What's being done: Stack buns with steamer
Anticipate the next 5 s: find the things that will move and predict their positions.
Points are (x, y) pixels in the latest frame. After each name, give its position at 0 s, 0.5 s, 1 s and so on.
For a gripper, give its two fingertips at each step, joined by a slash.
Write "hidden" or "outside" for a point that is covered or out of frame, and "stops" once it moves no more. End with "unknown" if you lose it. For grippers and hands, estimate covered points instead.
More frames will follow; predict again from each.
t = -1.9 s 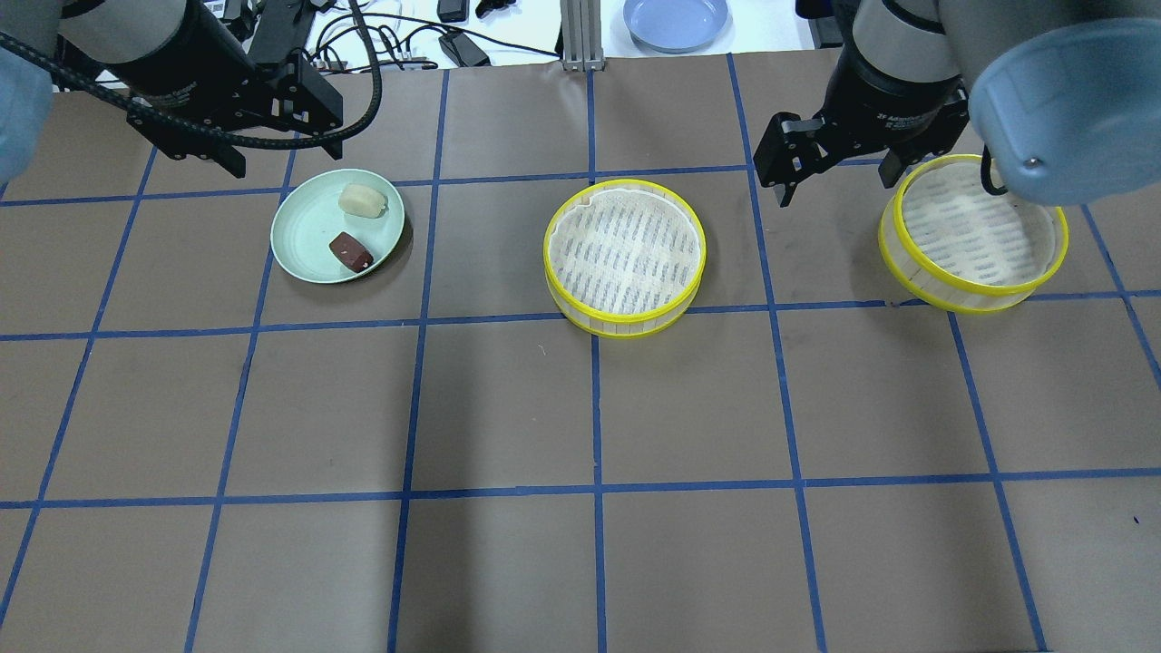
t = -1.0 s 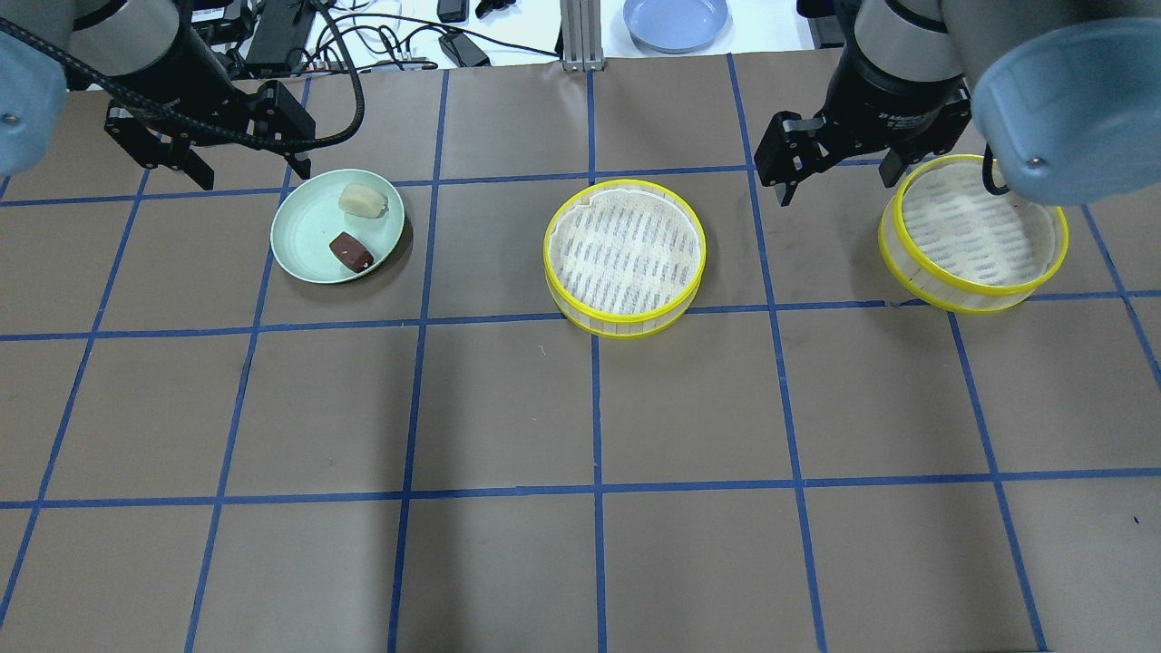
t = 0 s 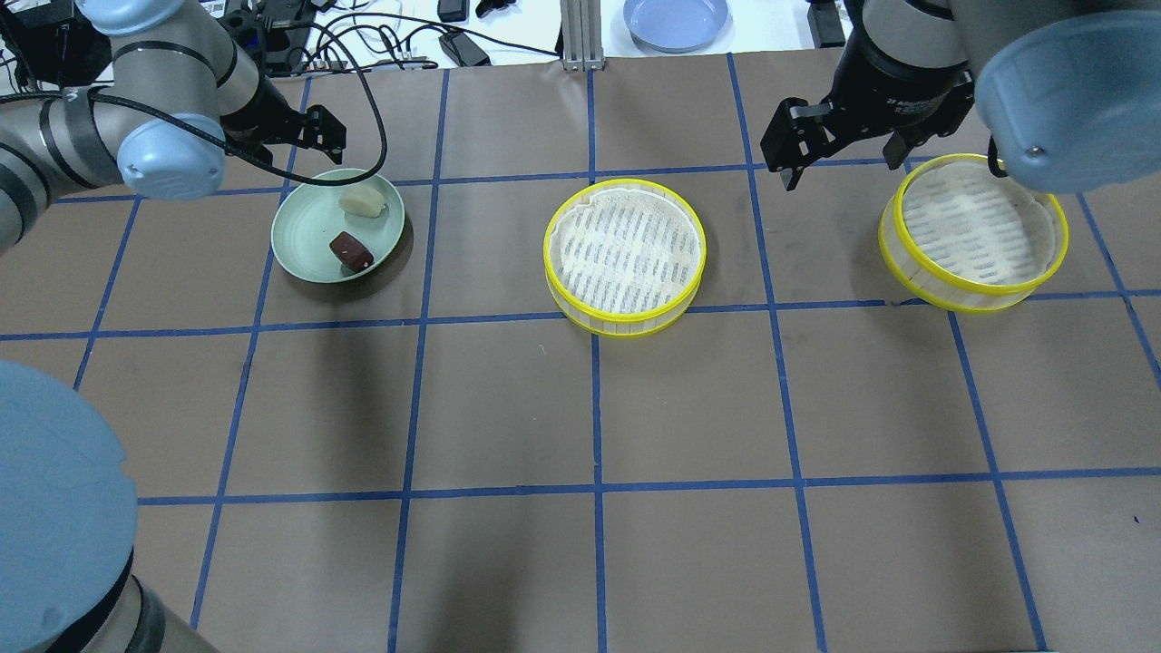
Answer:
white bun: (363, 200) (363, 200) (359, 196) (362, 186) (457, 190) (552, 193) (580, 230) (580, 230) hidden hidden hidden
yellow-rimmed steamer tray: (972, 234) (972, 234) (972, 234) (972, 234) (972, 234) (972, 234) (976, 230) (952, 202) (851, 199) (737, 200) (622, 201)
robot's left gripper: (275, 160)/(339, 156) (325, 186)/(378, 182) (340, 204)/(383, 202) (346, 184)/(358, 182) (422, 157)/(432, 153) (552, 190)/(562, 185) (560, 240)/(605, 220) (487, 204)/(548, 182) (352, 183)/(414, 174) (309, 228)/(365, 229) (319, 247)/(366, 249)
robot's right gripper: (791, 181)/(885, 163) (902, 127)/(986, 111) (982, 147)/(1051, 131) (1008, 183)/(1072, 169) (1023, 218)/(1085, 207) (1037, 226)/(1064, 221) (1054, 209)/(1059, 208) (1033, 179)/(1039, 178) (932, 166)/(939, 166) (801, 177)/(807, 177) (712, 208)/(719, 209)

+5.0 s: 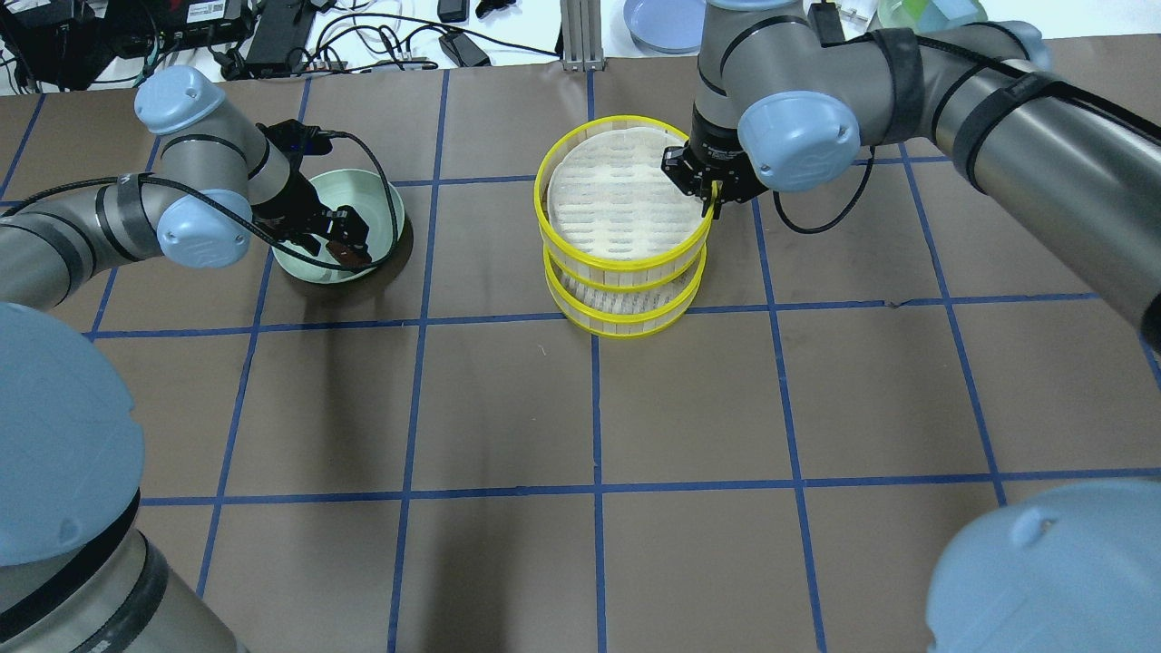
brown bun: (350, 252) (342, 245) (326, 214) (320, 191) (362, 166) (457, 154) (554, 178) (579, 202) (595, 190) stops
yellow-rimmed steamer tray: (622, 201) (617, 217) (619, 224) (623, 229) stops
robot's left gripper: (319, 247)/(366, 249) (334, 243)/(352, 244) (320, 208)/(329, 208) (311, 185)/(319, 184) (345, 161)/(352, 159) (447, 145)/(454, 141) (564, 176)/(569, 170) (573, 200)/(602, 169) (529, 188)/(587, 144) (371, 151)/(446, 136) (247, 163)/(337, 160)
robot's right gripper: (712, 208)/(719, 209) (701, 226)/(707, 227) (704, 234)/(710, 235) (705, 242)/(711, 243) (706, 244)/(722, 247) (694, 180)/(763, 181) (759, 148)/(842, 123) (781, 156)/(863, 123) (782, 156)/(866, 126) (786, 162)/(881, 146) (793, 163)/(892, 150)

